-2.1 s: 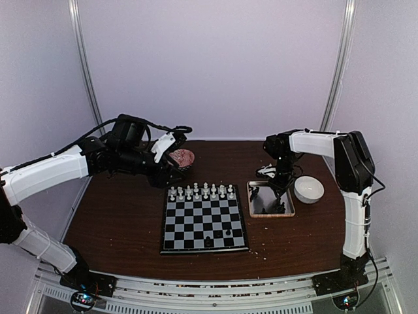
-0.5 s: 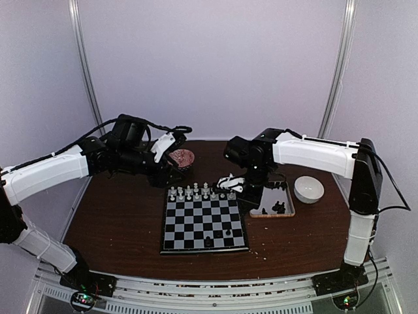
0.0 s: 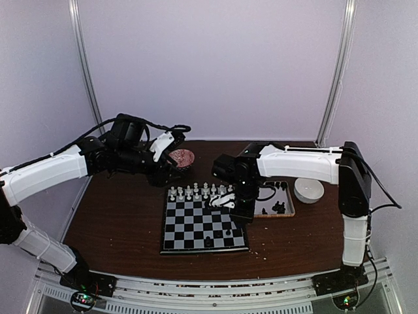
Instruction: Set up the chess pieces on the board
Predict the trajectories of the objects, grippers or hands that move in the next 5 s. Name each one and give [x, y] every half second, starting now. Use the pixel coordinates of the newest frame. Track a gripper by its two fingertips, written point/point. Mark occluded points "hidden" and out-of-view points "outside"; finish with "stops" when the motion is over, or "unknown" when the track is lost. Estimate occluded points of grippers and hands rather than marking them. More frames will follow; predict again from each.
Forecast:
robot's left gripper: [177, 166]/[184, 177] [177, 166]/[184, 177] [177, 166]/[184, 177] [177, 166]/[184, 177] [177, 166]/[184, 177] [177, 166]/[184, 177] [177, 166]/[184, 177] [176, 167]/[183, 178] [178, 176]/[185, 186] stops
robot's right gripper: [238, 227]/[239, 225] [237, 232]/[238, 231] [237, 234]/[237, 231] [235, 232]/[235, 230] [234, 233]/[235, 229] [240, 220]/[241, 212] [270, 199]/[273, 194] [283, 192]/[287, 188] [288, 191]/[292, 186] [284, 194]/[288, 190] [284, 202]/[287, 199]

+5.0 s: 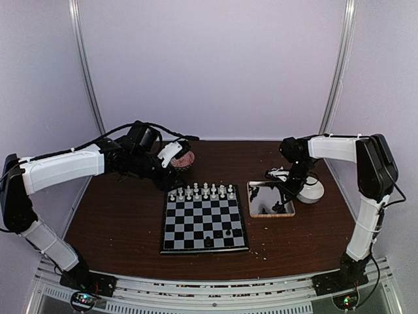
black chess pawn: [282, 205] [282, 205] [282, 205] [276, 197] [258, 196] [228, 212] [221, 219] [217, 223] [214, 227] [210, 232] [209, 234]
robot's left gripper: [177, 175]/[185, 184] [177, 175]/[185, 184] [177, 175]/[185, 184] [177, 175]/[185, 184] [177, 173]/[185, 183] [169, 164]/[179, 173] [167, 162]/[177, 170] stops
robot's right gripper: [284, 202]/[287, 199] [283, 205]/[285, 202] [283, 203]/[284, 202] [283, 194]/[284, 193] [253, 192]/[254, 191] [228, 213]/[229, 212] [222, 218]/[222, 216] [217, 222]/[218, 221] [212, 223]/[213, 222] [210, 232]/[210, 230] [208, 233]/[209, 232]

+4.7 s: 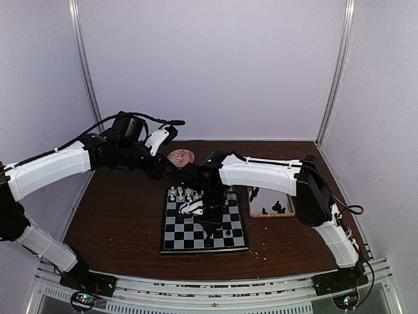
black chess pawn: [277, 204] [277, 204] [277, 204] [277, 204] [277, 204] [277, 204] [277, 204] [277, 204] [272, 198] [258, 191] [228, 204]
robot's left gripper: [167, 161]/[176, 170] [167, 161]/[176, 170] [167, 161]/[176, 170] [166, 161]/[176, 169] [166, 161]/[176, 169] [166, 161]/[176, 169] [166, 161]/[176, 169] [166, 161]/[176, 169] [167, 161]/[176, 169] [165, 160]/[174, 167] [158, 151]/[168, 158]
robot's right gripper: [210, 233]/[210, 232] [208, 233]/[209, 232] [208, 235]/[209, 230] [218, 212]/[219, 206] [271, 194]/[273, 191] [276, 197]/[278, 194] [276, 202]/[278, 198] [278, 204]/[279, 202] [277, 199]/[278, 198] [260, 190]/[260, 189] [216, 210]/[216, 208]

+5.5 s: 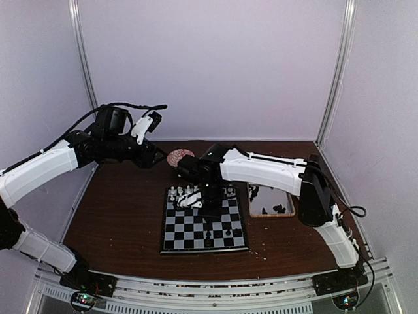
black chess pawn: [209, 223] [210, 226] [210, 226] [210, 226] [210, 226] [210, 226] [210, 226] [210, 226] [205, 227] [197, 228] [199, 232]
robot's left gripper: [156, 149]/[166, 156] [156, 149]/[166, 156] [162, 156]/[171, 163] [195, 181]/[202, 189] [210, 204]/[215, 213] [208, 214]/[213, 223] [209, 219]/[212, 224] [211, 222]/[211, 222] [207, 219]/[208, 219] [197, 227]/[198, 227] [200, 230]/[200, 230]
robot's right gripper: [209, 221]/[210, 220] [210, 226]/[211, 222] [239, 189]/[241, 184] [292, 175]/[296, 170] [288, 175]/[292, 170] [286, 178]/[290, 173] [284, 180]/[288, 175] [282, 181]/[287, 176] [282, 182]/[287, 177] [282, 184]/[286, 179] [281, 185]/[285, 180]

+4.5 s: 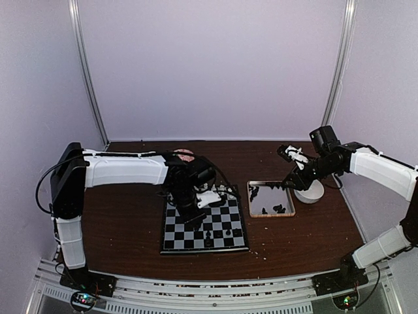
robot's left gripper: [198, 227]/[198, 228] [200, 230]/[200, 230] [199, 230]/[200, 231] [199, 232]/[200, 232] [198, 231]/[200, 235] [196, 211]/[199, 217] [179, 167]/[185, 173] stops
robot's right gripper: [282, 184]/[286, 179] [281, 185]/[285, 180] [280, 186]/[284, 181] [280, 188]/[284, 182] [280, 188]/[284, 183] [281, 189]/[285, 183] [280, 195]/[282, 191] [282, 200]/[283, 197] [281, 208]/[282, 204] stops

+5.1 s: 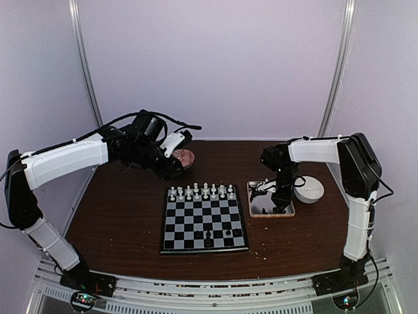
black chess knight: [277, 209] [275, 200] [266, 186] [260, 185] [257, 184] [254, 183] [253, 181] [251, 181] [219, 180] [187, 208] [178, 233]
robot's left gripper: [177, 167]/[184, 173] [179, 168]/[185, 174] [202, 176]/[208, 177] [242, 178]/[247, 175] [249, 176]/[253, 171] [250, 181]/[253, 175] [254, 181]/[255, 178] [254, 179]/[254, 179] [220, 170]/[220, 170] [183, 213]/[183, 213] [178, 232]/[178, 233]
robot's right gripper: [281, 210]/[282, 207] [279, 203]/[280, 200] [270, 188]/[271, 186] [263, 186]/[264, 184] [259, 184]/[260, 182] [258, 182]/[259, 180] [256, 182]/[257, 179] [256, 183]/[258, 179] [275, 180]/[279, 175] [274, 185]/[277, 181] [274, 187]/[276, 183]

